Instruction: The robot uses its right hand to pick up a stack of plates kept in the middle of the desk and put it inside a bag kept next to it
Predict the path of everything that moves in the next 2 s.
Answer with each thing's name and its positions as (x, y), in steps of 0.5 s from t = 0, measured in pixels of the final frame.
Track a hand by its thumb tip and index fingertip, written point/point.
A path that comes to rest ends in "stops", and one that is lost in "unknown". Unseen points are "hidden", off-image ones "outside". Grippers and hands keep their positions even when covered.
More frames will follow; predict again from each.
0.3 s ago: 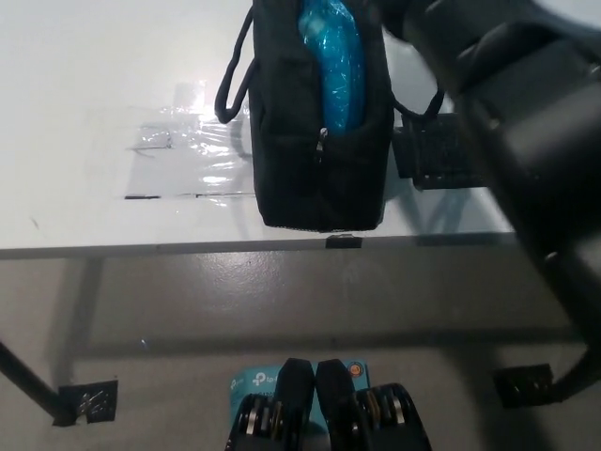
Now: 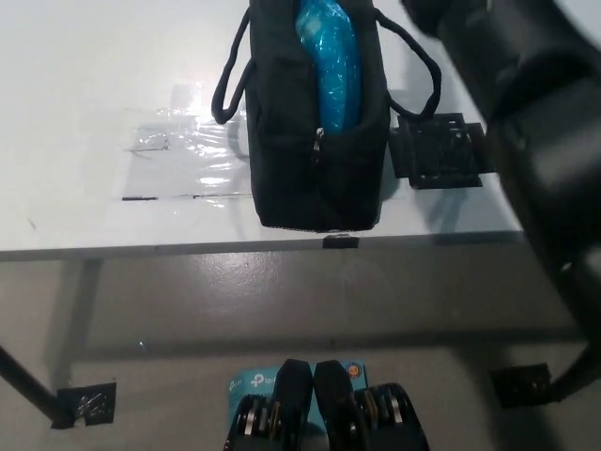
black fabric bag: (318, 103) (331, 110) (327, 106) (331, 107) (326, 109)
blue plastic-wrapped stack of plates: (330, 63) (353, 77) (349, 68) (356, 66) (351, 68)
right robot hand: outside (326, 85)/(386, 23) (403, 206)/(453, 119) (490, 220)/(555, 105) (497, 373)/(559, 257)

